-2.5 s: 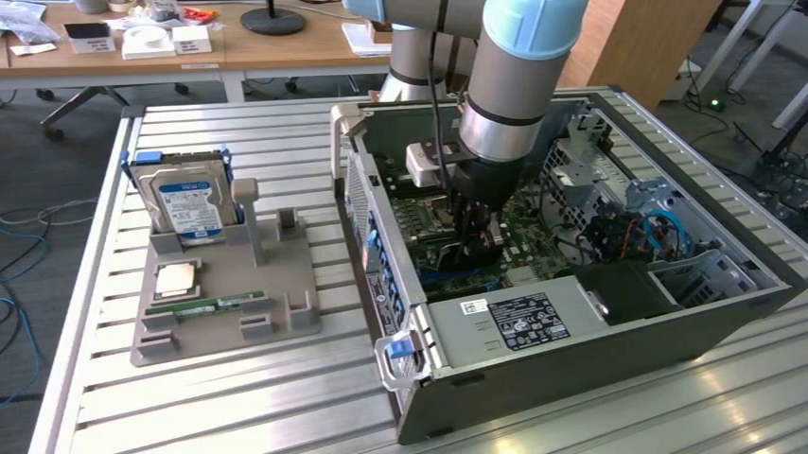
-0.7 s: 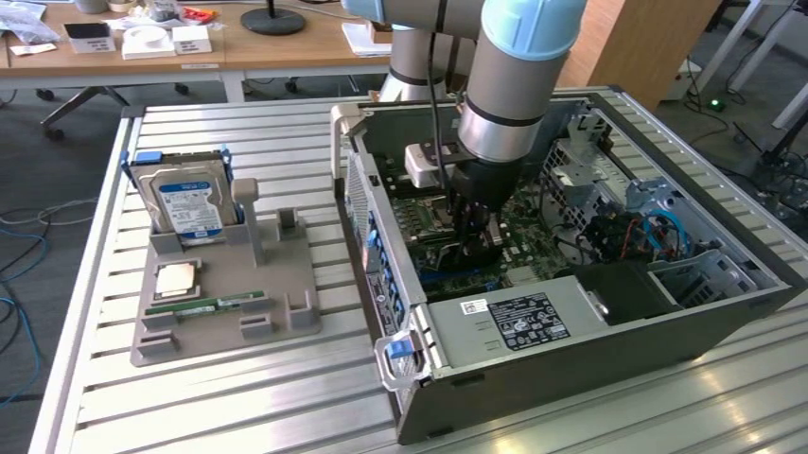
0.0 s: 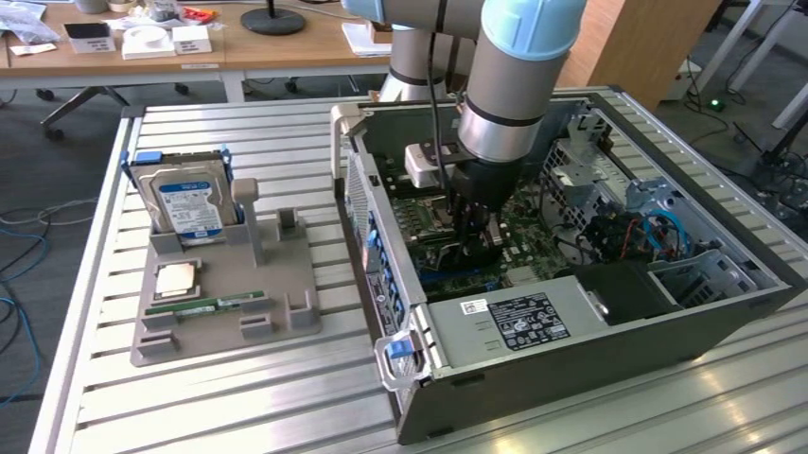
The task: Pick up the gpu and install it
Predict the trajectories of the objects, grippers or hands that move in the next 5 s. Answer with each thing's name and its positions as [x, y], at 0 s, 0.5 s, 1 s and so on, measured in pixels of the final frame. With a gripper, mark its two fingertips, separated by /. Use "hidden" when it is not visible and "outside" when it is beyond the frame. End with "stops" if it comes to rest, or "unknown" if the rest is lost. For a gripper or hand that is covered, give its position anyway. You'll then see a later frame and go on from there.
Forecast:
gripper: [457, 250]/[462, 260] [457, 250]/[462, 260] [457, 250]/[461, 260] [455, 244]/[464, 265] [453, 238]/[468, 269] [452, 234]/[469, 271] [452, 234]/[470, 271] [453, 228]/[471, 266] [455, 221]/[474, 258] [457, 215]/[476, 252] [458, 211]/[477, 249]

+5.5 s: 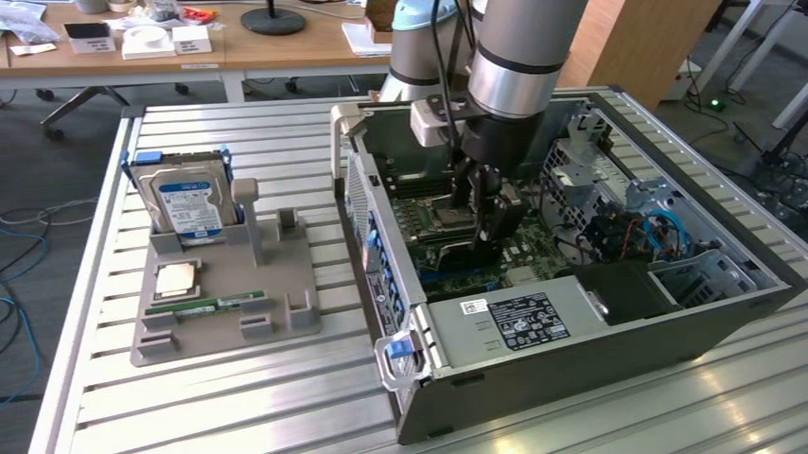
gripper: [459, 208]/[478, 245] [460, 204]/[480, 242] [461, 201]/[481, 238] [461, 200]/[481, 238] [461, 200]/[481, 238] [461, 200]/[481, 238] [463, 206]/[478, 235] [465, 212]/[475, 231] [468, 219]/[471, 225] stops

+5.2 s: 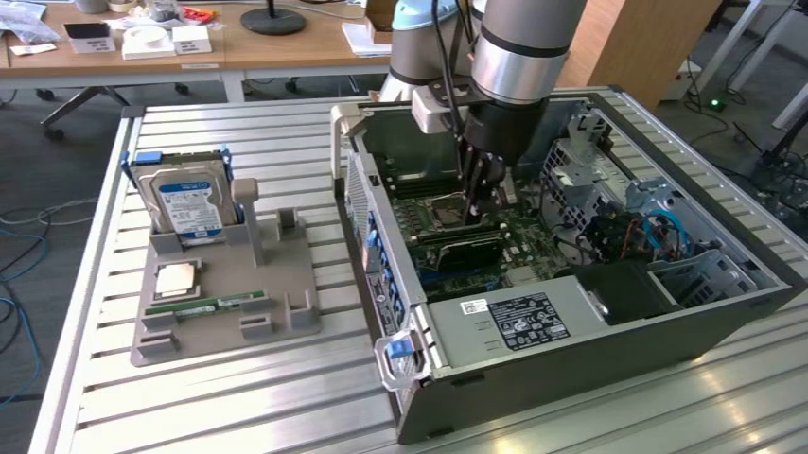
gripper: [469, 221]/[469, 221] [467, 219]/[468, 220] [465, 222]/[466, 223] [464, 226]/[464, 227] [463, 230]/[463, 230] stops

